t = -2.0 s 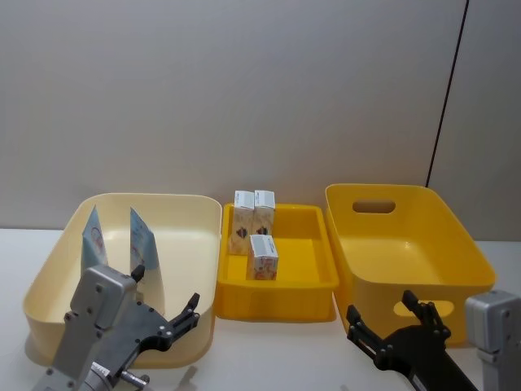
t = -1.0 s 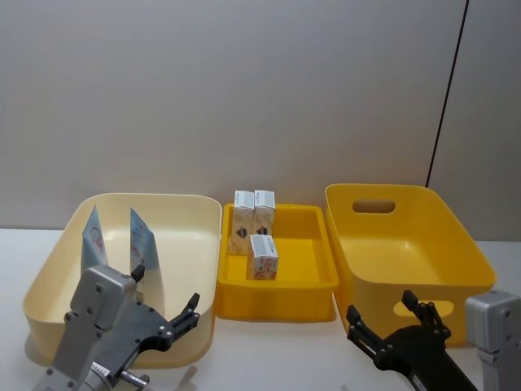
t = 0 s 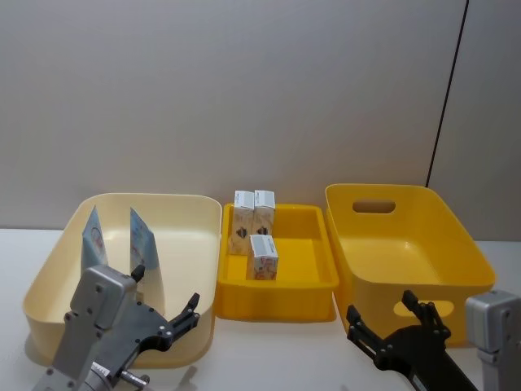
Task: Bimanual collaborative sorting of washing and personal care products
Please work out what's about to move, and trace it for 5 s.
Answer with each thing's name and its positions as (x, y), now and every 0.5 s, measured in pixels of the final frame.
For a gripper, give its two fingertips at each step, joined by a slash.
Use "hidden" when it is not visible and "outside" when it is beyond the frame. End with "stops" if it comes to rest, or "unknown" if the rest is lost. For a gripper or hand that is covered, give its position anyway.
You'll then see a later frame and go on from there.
robot's right gripper: (351, 308)/(405, 292) (349, 285)/(402, 270) (312, 248)/(363, 235) (268, 224)/(317, 212) (244, 216)/(293, 205) (249, 233)/(296, 225) (244, 246)/(290, 241) (238, 249)/(284, 244) (234, 256)/(279, 251) (239, 258)/(270, 254) (245, 258)/(264, 255)

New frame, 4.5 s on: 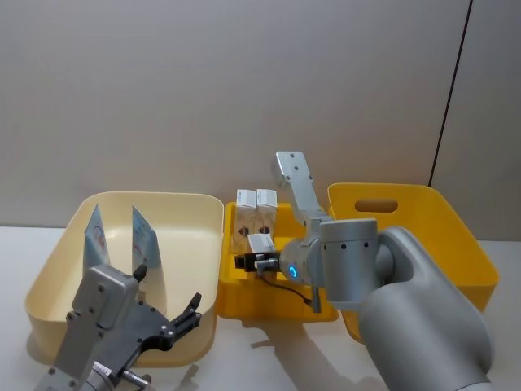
small patterned carton: (260, 266) (258, 259) (255, 252) (266, 216) (319, 161) (377, 166) (394, 219) (388, 247) (385, 244) stops
robot's left gripper: (142, 267)/(194, 294) (142, 267)/(194, 294) (142, 267)/(194, 294) (142, 267)/(194, 294) (142, 267)/(194, 294) (142, 267)/(194, 294) (142, 267)/(194, 294) (142, 267)/(194, 294) (151, 230)/(203, 259) (169, 212)/(218, 238) (173, 208)/(221, 234)
robot's right gripper: (239, 258)/(270, 254) (245, 258)/(264, 255) (244, 248)/(262, 246) (248, 204)/(267, 202) (297, 145)/(317, 143) (376, 143)/(397, 141) (393, 185)/(418, 183) (384, 204)/(431, 201) (384, 210)/(432, 207) stops

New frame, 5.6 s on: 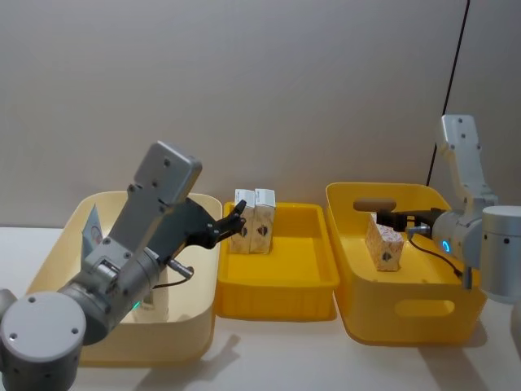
robot's left gripper: (190, 167)/(240, 201) (174, 190)/(225, 223) (130, 216)/(183, 244) (136, 238)/(186, 265) (139, 255)/(187, 280) (143, 258)/(190, 281) (148, 254)/(194, 276) (136, 259)/(184, 281) (133, 259)/(180, 281) (133, 254)/(179, 277) (128, 249)/(174, 272)

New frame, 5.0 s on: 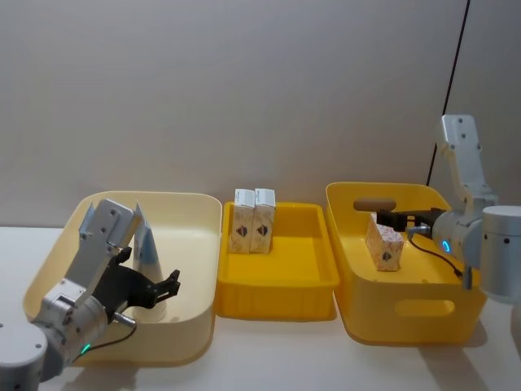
blue and white cream tube: (148, 265) (148, 265) (151, 263) (155, 260) (157, 259) (156, 256) (162, 220) (172, 189) (180, 170) (183, 166) (186, 162)
robot's left gripper: (128, 249)/(174, 272) (131, 240)/(176, 262) (139, 233)/(180, 254) (150, 235)/(172, 246) (155, 238)/(167, 244) (154, 233)/(167, 240) (157, 200)/(170, 206) (170, 164)/(184, 171) (178, 145)/(191, 152) (180, 141)/(193, 148) (181, 142)/(194, 149)
robot's right gripper: (384, 212)/(433, 209) (384, 212)/(433, 209) (384, 212)/(433, 209) (384, 212)/(433, 209) (384, 212)/(433, 209) (384, 212)/(433, 209) (384, 212)/(433, 209) (381, 207)/(430, 204) (362, 199)/(409, 189) (334, 208)/(377, 191) (311, 215)/(350, 193)

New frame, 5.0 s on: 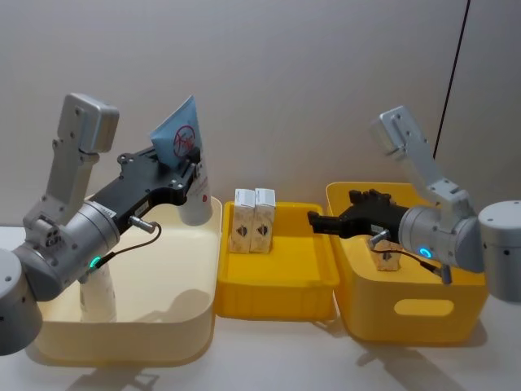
blue and white cream tube: (186, 162) (199, 161) (206, 160) (205, 164) (205, 168) (204, 171) stops
robot's left gripper: (181, 142)/(194, 149) (194, 141)/(207, 148) (203, 139)/(217, 146) (202, 143)/(216, 150) (202, 148)/(215, 155) (203, 151)/(216, 158) (201, 154)/(215, 161) stops
robot's right gripper: (311, 215)/(350, 193) (280, 220)/(316, 195) (247, 235)/(278, 204) (221, 236)/(247, 197) (215, 223)/(242, 180) (206, 224)/(233, 181) (201, 219)/(229, 177) (191, 221)/(220, 180) (186, 217)/(214, 181) (188, 211)/(208, 185) (189, 209)/(207, 187)

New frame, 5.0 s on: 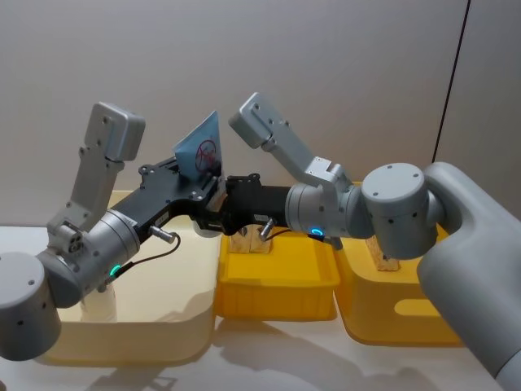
small patterned carton: (383, 242) (383, 242) (383, 242) (383, 242) (383, 242) (384, 242) (386, 242) (390, 242) stops
blue and white cream tube: (204, 175) (207, 172) (239, 160) (291, 145) (356, 144) (400, 158) (407, 180) (395, 219) (377, 261) stops
robot's left gripper: (201, 155)/(216, 163) (191, 149)/(228, 168) (184, 147)/(233, 171) stops
robot's right gripper: (189, 209)/(207, 187) (190, 208)/(206, 188) (216, 192)/(233, 173) (272, 174)/(292, 158) (341, 166)/(363, 154) (385, 182)/(406, 173) (392, 206)/(412, 199) (381, 225)/(410, 217) (382, 229)/(415, 222) (381, 221)/(413, 213) (380, 208)/(412, 195)

